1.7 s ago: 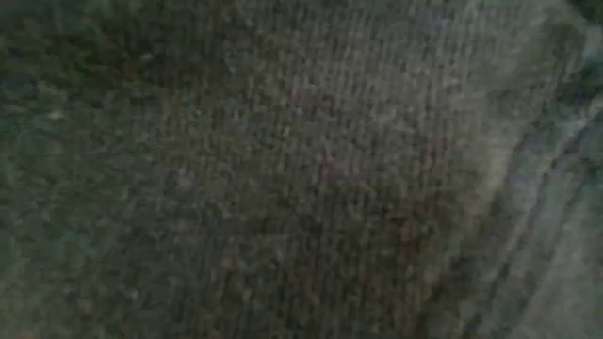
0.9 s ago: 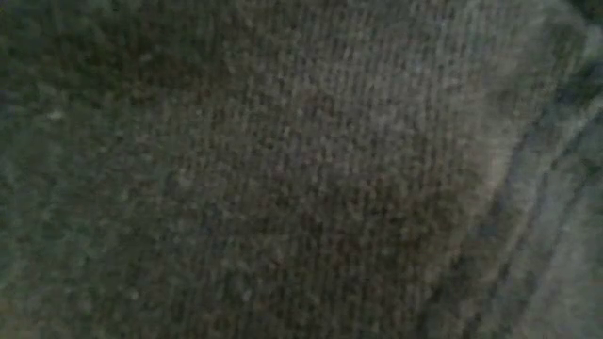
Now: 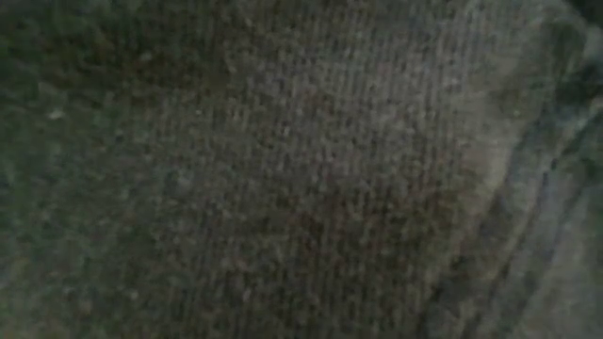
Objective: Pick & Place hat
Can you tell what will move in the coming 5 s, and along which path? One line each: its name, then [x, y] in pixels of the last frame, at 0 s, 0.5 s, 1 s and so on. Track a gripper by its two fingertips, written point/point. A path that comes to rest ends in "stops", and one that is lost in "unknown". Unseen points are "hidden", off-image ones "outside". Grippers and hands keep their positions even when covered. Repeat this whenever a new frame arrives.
robot's right gripper: [509, 81]/[509, 81] [509, 72]/[509, 72] [514, 98]/[508, 121] [517, 27]/[509, 71] [553, 48]/[564, 83] outside outside outside outside outside [491, 64]/[491, 64]

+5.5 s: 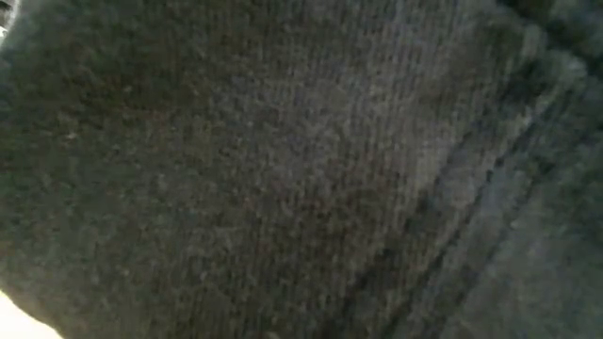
robot's right gripper: [426, 32]/[427, 32] [414, 30]/[414, 29] [404, 89]/[404, 89] [405, 121]/[405, 121] [401, 145]/[402, 145] [403, 152]/[403, 151] [403, 132]/[406, 126] [394, 72]/[398, 79] [427, 55]/[424, 75] [490, 81]/[467, 106] [544, 82]/[504, 115]

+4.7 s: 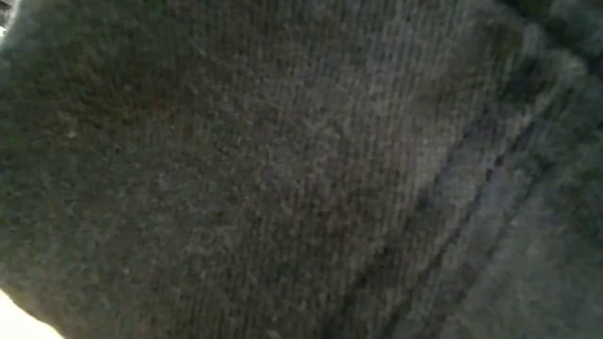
dark gray cap: [305, 169] [305, 169] [305, 169] [309, 168] [377, 168] [504, 122] [443, 40] [406, 20] [375, 13] [376, 58] [383, 111]
clear plastic bin: hidden hidden hidden hidden [207, 142] [207, 142] [173, 142] [161, 143] [151, 143] stops
robot's right gripper: [518, 96]/[487, 120] [561, 59]/[512, 106] outside/[582, 174] outside/[584, 210] outside outside outside outside outside [417, 28]/[417, 28] [406, 91]/[406, 91]

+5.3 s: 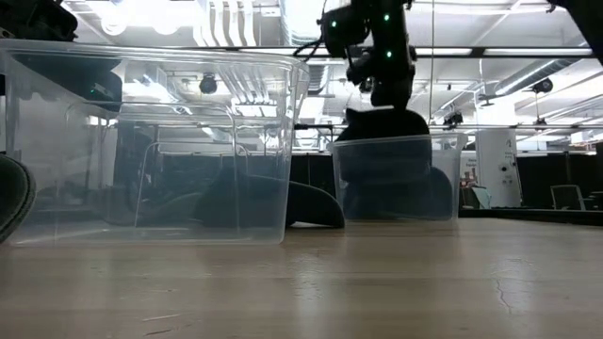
dark gray cap: [384, 147] [394, 167] [399, 172] [399, 172] [399, 172] [399, 172] [399, 172] [399, 172] [401, 172] [404, 172] [416, 172]
clear plastic bin: [398, 177] [398, 177] [398, 177] [398, 177] [398, 177] [398, 177] [398, 177] [398, 177] [399, 177] [403, 177] [418, 178]
robot's right gripper: [401, 115]/[401, 115] [415, 138]/[415, 138] [418, 142]/[419, 138] [416, 105]/[422, 98] [365, 39]/[370, 45] [327, 78]/[328, 81] [303, 125]/[304, 126] [299, 158]/[301, 160] [295, 173]/[297, 175] [305, 180]/[306, 180] [334, 180]/[334, 181]

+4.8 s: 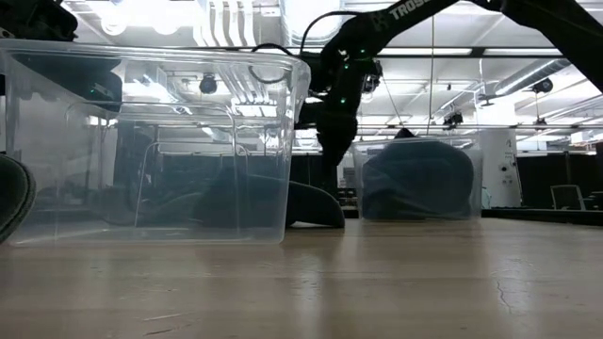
dark navy cap: [267, 202] [267, 202] [267, 202] [267, 202] [268, 201] [274, 201] [269, 192] [276, 165] [298, 122] [341, 71] [374, 81]
robot's right gripper: [324, 184]/[325, 185] [299, 145]/[299, 147] [288, 145]/[290, 146] [295, 184]/[295, 184] [300, 204]/[300, 203] [301, 206]/[301, 205] [299, 176]/[299, 176] [301, 138]/[301, 138] [320, 97]/[320, 97] [361, 42]/[361, 42] [391, 59]/[392, 58]

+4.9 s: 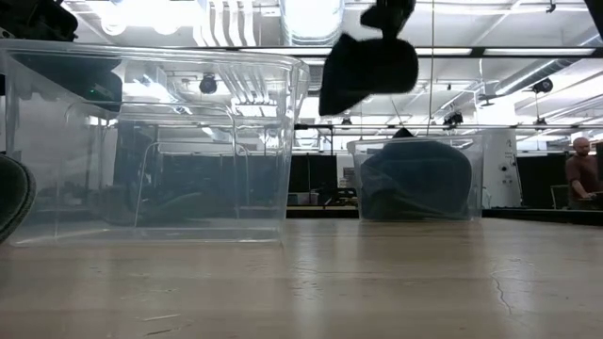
dark gray cap: [416, 172] [416, 176] [415, 186] stops
dark navy cap: [366, 72] [409, 121] [414, 153] [416, 154] stops
robot's left gripper: [115, 59]/[115, 59] [115, 59]/[115, 59] [115, 59]/[115, 59] [115, 59]/[115, 59] [115, 59]/[115, 59] [115, 59]/[115, 59] [115, 59]/[115, 59] [115, 59]/[115, 59] [115, 59]/[115, 59] [115, 28]/[115, 28] [136, 18]/[134, 13]
robot's right gripper: [388, 48]/[388, 47] [413, 99]/[414, 99] [416, 131]/[416, 131] [417, 136]/[418, 133] [402, 111]/[407, 99] [383, 95]/[392, 86] [302, 79]/[312, 86] [301, 92]/[311, 98] [277, 38]/[278, 39] [274, 17]/[274, 17] [277, 33]/[278, 33]

